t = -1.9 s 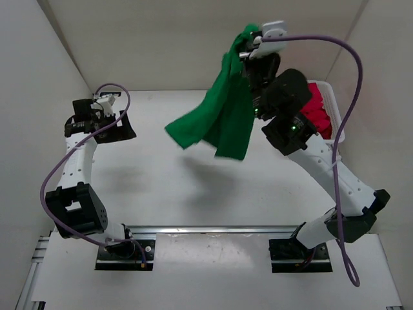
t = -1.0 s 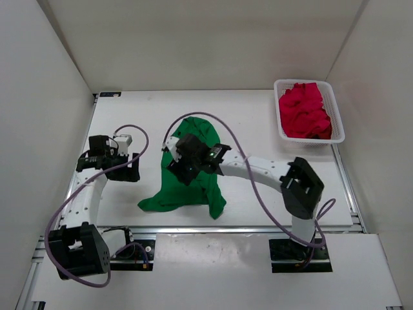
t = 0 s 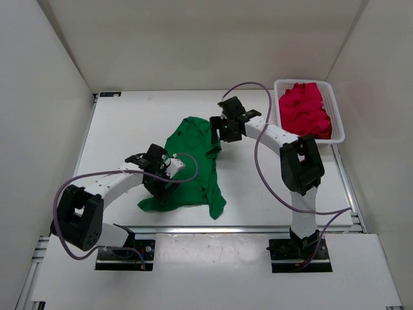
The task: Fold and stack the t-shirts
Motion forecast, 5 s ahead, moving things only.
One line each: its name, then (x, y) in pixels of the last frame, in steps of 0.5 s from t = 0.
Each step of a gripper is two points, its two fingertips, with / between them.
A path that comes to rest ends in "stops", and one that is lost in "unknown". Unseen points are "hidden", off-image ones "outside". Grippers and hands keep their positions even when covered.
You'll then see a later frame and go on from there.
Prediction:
green t-shirt: (188, 172) (186, 162) (176, 155) (178, 154) (178, 154) (182, 120) (192, 116) (192, 136) (188, 153) stops
robot's left gripper: (153, 187)/(165, 200) (160, 191)/(160, 191) (127, 138)/(135, 141) (125, 174)/(134, 180) (137, 186)/(143, 189) (130, 144)/(130, 144) (125, 112)/(125, 112) (124, 185)/(124, 185) (125, 98)/(125, 98) (104, 73)/(104, 73) (121, 177)/(121, 177)
robot's right gripper: (212, 143)/(227, 141) (221, 145)/(221, 145) (230, 148)/(230, 148) (229, 158)/(229, 158) (232, 159)/(232, 159) (243, 114)/(243, 114) (267, 100)/(267, 100) (253, 193)/(253, 193) (263, 74)/(263, 74) (275, 86)/(275, 86) (255, 184)/(255, 184)

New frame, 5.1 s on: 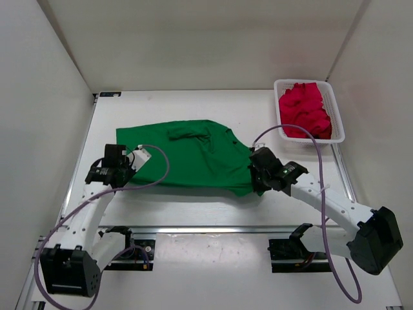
green t-shirt: (187, 155) (182, 157) (178, 160) (176, 161) (176, 161) (176, 162) (180, 164) (184, 166) (187, 168) (190, 170) (192, 172)
robot's left gripper: (120, 179)/(120, 179) (116, 206)/(116, 206) (115, 202)/(115, 202) (112, 199)/(112, 199) (109, 200)/(114, 203) (102, 192)/(111, 194) (110, 195)/(118, 196) (109, 193)/(117, 195) (123, 183)/(130, 187) (123, 187)/(129, 190) (126, 194)/(126, 194)
robot's right gripper: (255, 186)/(255, 186) (252, 198)/(252, 198) (238, 170)/(238, 170) (232, 153)/(232, 153) (224, 146)/(227, 144) (238, 149)/(251, 146) (244, 163)/(256, 163) (249, 171)/(249, 171) (265, 204)/(265, 204) stops

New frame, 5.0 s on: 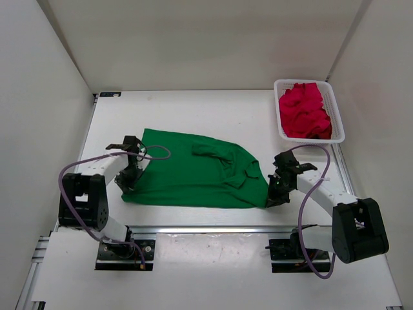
robot's left gripper: (126, 192)/(126, 192) (126, 192)/(128, 193) (125, 200)/(127, 203) (117, 186)/(120, 189) (123, 196)/(129, 201) (128, 194)/(128, 194) (126, 190)/(126, 190) (126, 181)/(126, 181) (131, 173)/(131, 173) (120, 175)/(136, 185) (133, 191)/(135, 192)
robot's right gripper: (267, 205)/(267, 205) (267, 206)/(267, 206) (266, 203)/(275, 205) (258, 186)/(266, 187) (255, 190)/(263, 191) (255, 190)/(263, 191) (257, 192)/(265, 193) (259, 195)/(266, 195) (266, 194)/(273, 195) (271, 194)/(280, 197) (273, 200)/(273, 200)

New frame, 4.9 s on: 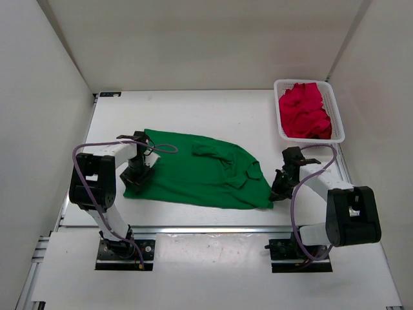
green t-shirt: (195, 172) (200, 177) (200, 178) (200, 178) (200, 178) (202, 178) (206, 177) (208, 181) stops
robot's left gripper: (129, 188)/(137, 193) (129, 194)/(134, 197) (123, 154)/(139, 160) (140, 134)/(155, 138) (151, 135)/(154, 136) (151, 140)/(151, 140) (146, 144)/(146, 144) (154, 155)/(154, 155) (151, 155)/(151, 155) stops
robot's right gripper: (271, 200)/(271, 200) (280, 205)/(283, 207) (249, 150)/(260, 151) (230, 152)/(241, 151) (231, 161)/(241, 161) (243, 158)/(243, 158) (260, 151)/(260, 151) (250, 148)/(261, 148) (224, 149)/(235, 147) (216, 159)/(227, 156) (213, 163)/(225, 160)

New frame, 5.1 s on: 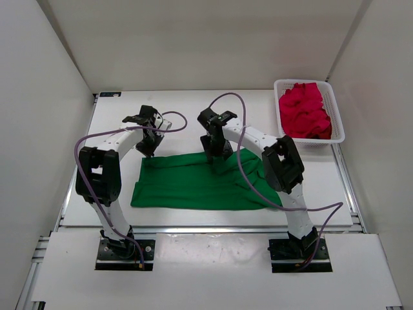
green t-shirt: (208, 182) (208, 182) (208, 182) (207, 184) (207, 183) (206, 170) (206, 172) (208, 183) stops
robot's left gripper: (150, 157)/(150, 157) (150, 157)/(150, 157) (149, 157)/(149, 157) (145, 152)/(145, 152) (143, 151)/(143, 151) (140, 136)/(140, 136) (138, 138)/(138, 138) (134, 169)/(134, 169) (128, 167)/(138, 180) (130, 159)/(141, 165) (138, 166)/(140, 167)
robot's right gripper: (213, 163)/(224, 160) (220, 164)/(221, 164) (228, 157)/(228, 157) (266, 165)/(266, 165) (264, 158)/(264, 158) (271, 122)/(271, 122) (267, 133)/(267, 133) (266, 184)/(266, 184) (265, 192)/(271, 194) (262, 162)/(269, 164) (262, 160)/(264, 161)

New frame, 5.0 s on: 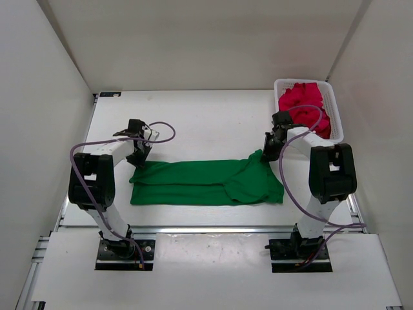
green t-shirt: (208, 183) (203, 175) (201, 174) (201, 174) (196, 166) (188, 151) stops
robot's left gripper: (138, 166)/(140, 167) (127, 169)/(127, 169) (125, 169)/(126, 170) (117, 165)/(125, 168) (115, 167)/(124, 169) (113, 171)/(122, 174) (119, 171)/(129, 174) (135, 184)/(140, 186) (143, 191)/(146, 192) (130, 186)/(138, 187) (130, 186)/(139, 188)
robot's right gripper: (262, 160)/(264, 161) (267, 154)/(267, 154) (253, 150)/(258, 151) (264, 183)/(274, 187) (261, 180)/(261, 180) (234, 105)/(244, 107) (233, 124)/(243, 125) (217, 165)/(227, 164) (198, 188)/(208, 189) (185, 204)/(194, 207) (189, 205)/(189, 205)

